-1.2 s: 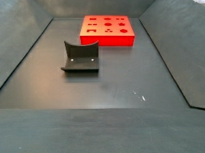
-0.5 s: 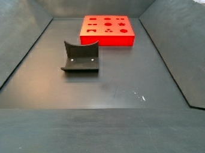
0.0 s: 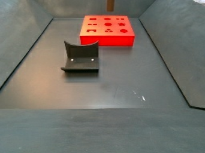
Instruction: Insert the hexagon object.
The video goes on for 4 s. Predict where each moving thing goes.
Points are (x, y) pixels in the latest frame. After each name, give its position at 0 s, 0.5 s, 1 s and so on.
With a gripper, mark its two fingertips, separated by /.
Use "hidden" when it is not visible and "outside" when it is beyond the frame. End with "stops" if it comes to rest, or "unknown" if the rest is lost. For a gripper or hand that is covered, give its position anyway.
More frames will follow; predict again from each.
brown hexagonal peg: (111, 0) (116, 5) (121, 11) (125, 18) (126, 19) (127, 21) (126, 24) (125, 28) (124, 31)
robot gripper: outside outside (117, 5)/(126, 7) (120, 13)/(129, 15) (122, 14)/(131, 16) (124, 16)/(132, 18) (123, 20)/(131, 22) (121, 24)/(129, 27) (120, 26)/(128, 29)

